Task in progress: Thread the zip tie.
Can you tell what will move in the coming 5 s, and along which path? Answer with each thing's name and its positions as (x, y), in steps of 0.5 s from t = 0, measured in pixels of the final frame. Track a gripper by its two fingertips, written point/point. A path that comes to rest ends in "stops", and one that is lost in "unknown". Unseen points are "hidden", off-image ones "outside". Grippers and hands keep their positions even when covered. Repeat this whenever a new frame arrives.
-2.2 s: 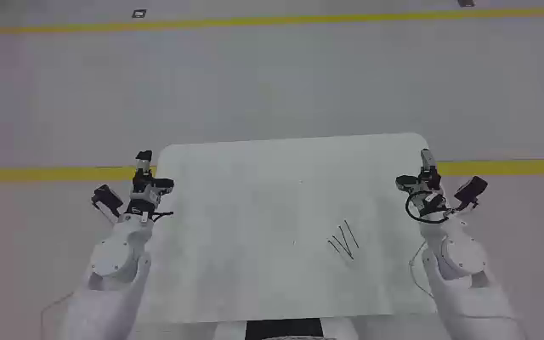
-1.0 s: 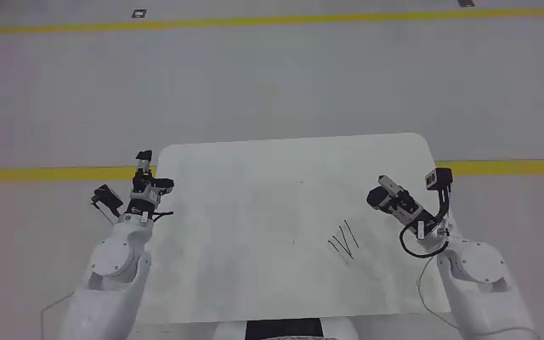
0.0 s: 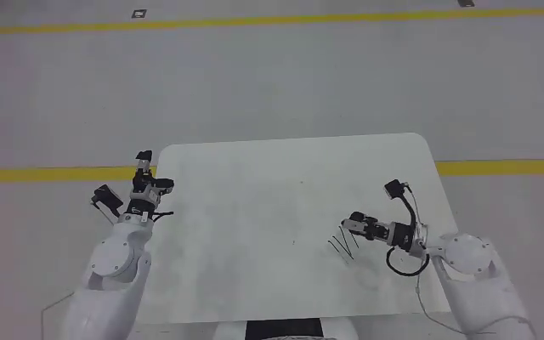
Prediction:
right gripper: (343, 223)/(352, 218) (338, 229)/(349, 221) (328, 246)/(348, 220) (326, 252)/(345, 221) (331, 268)/(346, 232) (327, 265)/(344, 231) (325, 263)/(343, 229) (332, 258)/(345, 231) (337, 252)/(342, 238) (337, 250)/(342, 237) (337, 245)/(341, 233)

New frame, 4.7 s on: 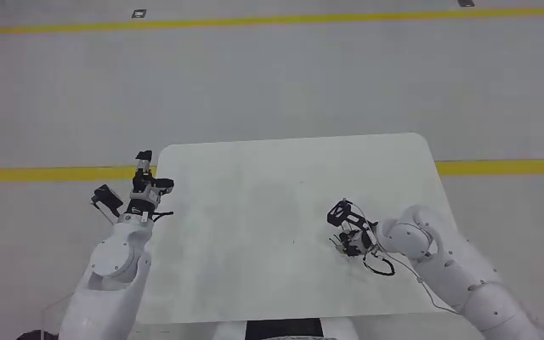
black zip tie: (343, 246) (344, 246) (344, 246) (344, 246) (345, 244) (346, 240) (348, 234) (349, 227) (346, 214) (341, 205) (337, 203)
left gripper: (146, 153)/(171, 184) (146, 153)/(171, 184) (146, 153)/(171, 184) (146, 153)/(171, 184) (146, 153)/(171, 184) (146, 153)/(171, 184) (146, 153)/(171, 184) (146, 153)/(171, 184) (146, 153)/(171, 184) (146, 153)/(171, 184) (172, 154)/(192, 183)
right gripper: (337, 247)/(341, 236) (337, 243)/(342, 231) (339, 243)/(343, 233) (338, 243)/(340, 234) (339, 240)/(340, 234) (341, 234)/(342, 231) (345, 227)/(346, 224) (348, 220)/(350, 217) (347, 209)/(348, 207) (342, 202)/(344, 202) (340, 200)/(341, 202)

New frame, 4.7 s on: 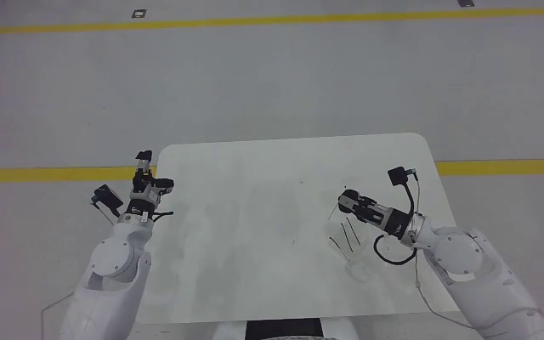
black zip tie: (337, 203) (337, 203) (337, 202) (336, 197) (336, 188) (337, 185) (336, 185) (335, 186) (328, 191) (324, 194) (323, 196)
left gripper: (146, 153)/(171, 184) (190, 155)/(205, 183) (229, 158)/(236, 182) (257, 164)/(256, 181) (299, 179)/(280, 178) (323, 210)/(292, 181) (330, 220)/(298, 183) (334, 231)/(308, 186) (334, 232)/(308, 188) (331, 226)/(304, 184) (324, 211)/(309, 190)
right gripper: (340, 200)/(341, 202) (340, 200)/(341, 202) (340, 199)/(341, 202) (339, 194)/(340, 197) (338, 186)/(339, 189) (338, 183)/(339, 187) (338, 183)/(339, 187) (337, 184)/(338, 188) (330, 189)/(331, 193) (327, 191)/(328, 195) (325, 193)/(325, 197)

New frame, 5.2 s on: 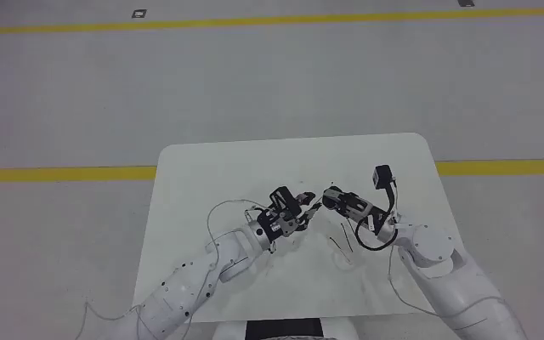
black zip tie: (322, 196) (321, 198) (320, 198) (320, 199) (316, 197) (309, 201) (297, 204) (298, 204) (298, 206) (298, 213) (298, 221)
left gripper: (320, 204)/(314, 195) (318, 203)/(315, 198) (317, 202)/(315, 200) (316, 202)/(315, 200) (312, 201)/(310, 198) (306, 201)/(304, 201) (295, 205)/(293, 205) (295, 205)/(294, 207) (296, 207)/(295, 210) (294, 214)/(294, 217) (293, 222)/(293, 225)
right gripper: (324, 194)/(325, 197) (323, 194)/(324, 198) (322, 194)/(323, 200) (321, 192)/(322, 202) (328, 184)/(331, 205) (338, 192)/(343, 207) (348, 191)/(353, 206) (343, 201)/(346, 210) (339, 209)/(338, 216) (337, 214)/(331, 222) (336, 219)/(323, 229)

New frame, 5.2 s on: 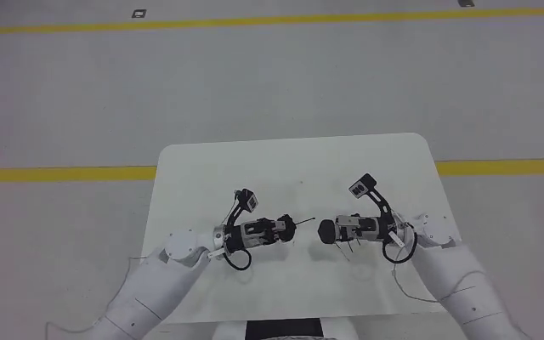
black zip tie: (298, 224) (298, 228) (298, 233) stops
left gripper: (292, 224)/(292, 228) (292, 229)/(292, 232) (292, 234)/(292, 237) (292, 237)/(292, 241) (292, 237)/(292, 241) (292, 237)/(292, 241) (292, 237)/(292, 241) (292, 237)/(292, 241) (292, 237)/(292, 241) (294, 230)/(294, 245) (294, 226)/(296, 246)
right gripper: (335, 221)/(320, 231) (328, 226)/(319, 234) (320, 231)/(317, 236) (314, 235)/(315, 238) (314, 234)/(314, 239) (313, 234)/(314, 238) stops

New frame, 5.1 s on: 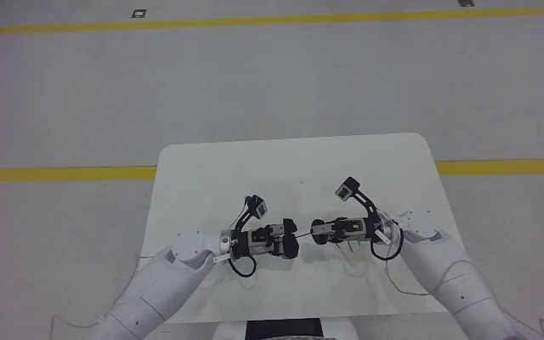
black zip tie: (299, 236) (298, 231) (297, 232) (295, 234) (294, 235) (294, 236) (293, 236) (291, 237) stops
left gripper: (294, 225)/(296, 246) (298, 224)/(298, 245) (303, 228)/(303, 242) (303, 232)/(302, 237) (303, 233)/(302, 237) stops
right gripper: (311, 230)/(313, 233) (309, 226)/(310, 229) (309, 227)/(309, 230) (307, 229)/(308, 233) (306, 230)/(307, 234) (306, 230)/(307, 234) (305, 230)/(307, 234) (312, 225)/(311, 233) (320, 217)/(316, 231) (328, 211)/(322, 228) (330, 210)/(324, 227)

